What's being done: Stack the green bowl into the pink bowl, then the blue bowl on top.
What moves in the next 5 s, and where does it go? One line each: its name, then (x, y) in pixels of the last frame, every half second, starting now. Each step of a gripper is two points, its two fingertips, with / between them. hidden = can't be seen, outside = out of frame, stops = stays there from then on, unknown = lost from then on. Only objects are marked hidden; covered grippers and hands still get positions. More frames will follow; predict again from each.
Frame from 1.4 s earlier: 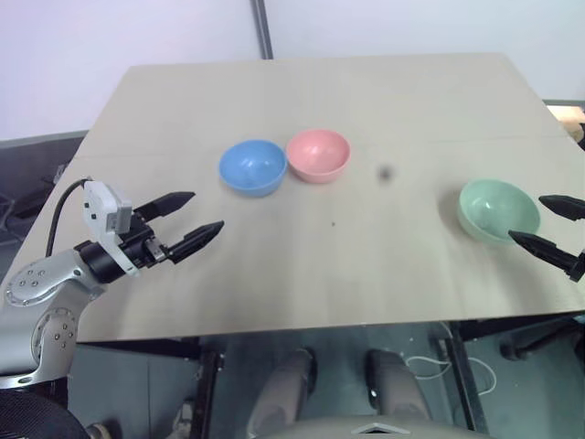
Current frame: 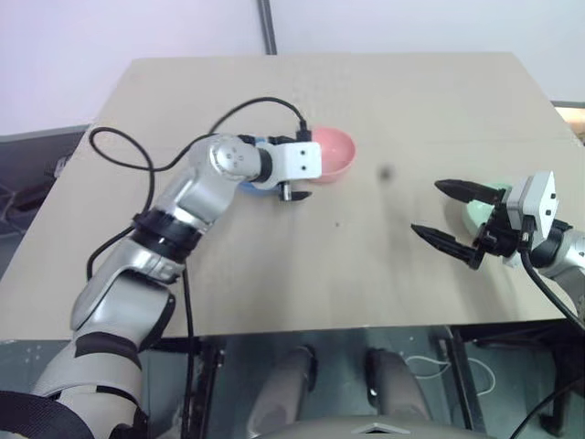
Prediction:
pink bowl: (321, 155) (331, 172) (330, 200) (319, 203) (330, 209) stops
green bowl: (498, 211) (498, 211) (498, 211) (498, 211) (500, 209) (407, 179) (342, 188) (331, 198) stops
blue bowl: (252, 167) (252, 167) (252, 167) (252, 167) (252, 167) (252, 167) (252, 167) (249, 167) (248, 167) (264, 144) (309, 148)
left gripper: (306, 144)/(313, 193) (323, 185)/(322, 208) (324, 231)/(322, 240) (352, 183)/(342, 235) (270, 188)/(272, 241) (242, 189)/(255, 232) (219, 182)/(244, 218) (237, 161)/(250, 204) (254, 178)/(254, 198) (266, 169)/(262, 181) (306, 181)/(306, 192)
right gripper: (434, 184)/(410, 225) (455, 188)/(425, 228) (462, 187)/(429, 224) (468, 201)/(435, 235) (481, 224)/(468, 234) (402, 202)/(382, 215) (350, 187)/(334, 219) (398, 169)/(378, 206) (436, 166)/(411, 202) (452, 171)/(425, 207) (461, 175)/(433, 210)

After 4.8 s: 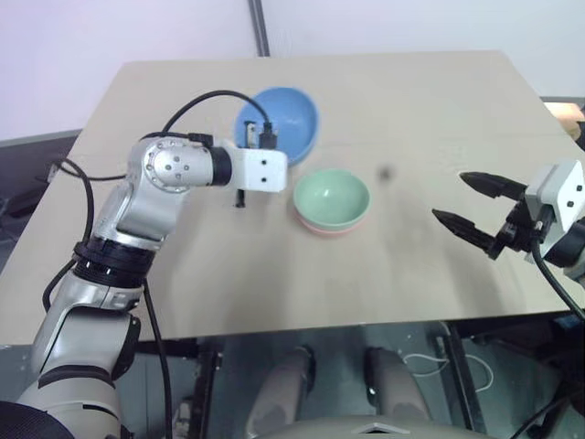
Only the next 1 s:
blue bowl: (277, 127) (328, 180) (331, 195)
left gripper: (272, 157)/(269, 169) (331, 189)/(321, 219) (287, 113)/(302, 157)
right gripper: (459, 175)/(431, 210) (469, 173)/(438, 209) (471, 171)/(439, 206)

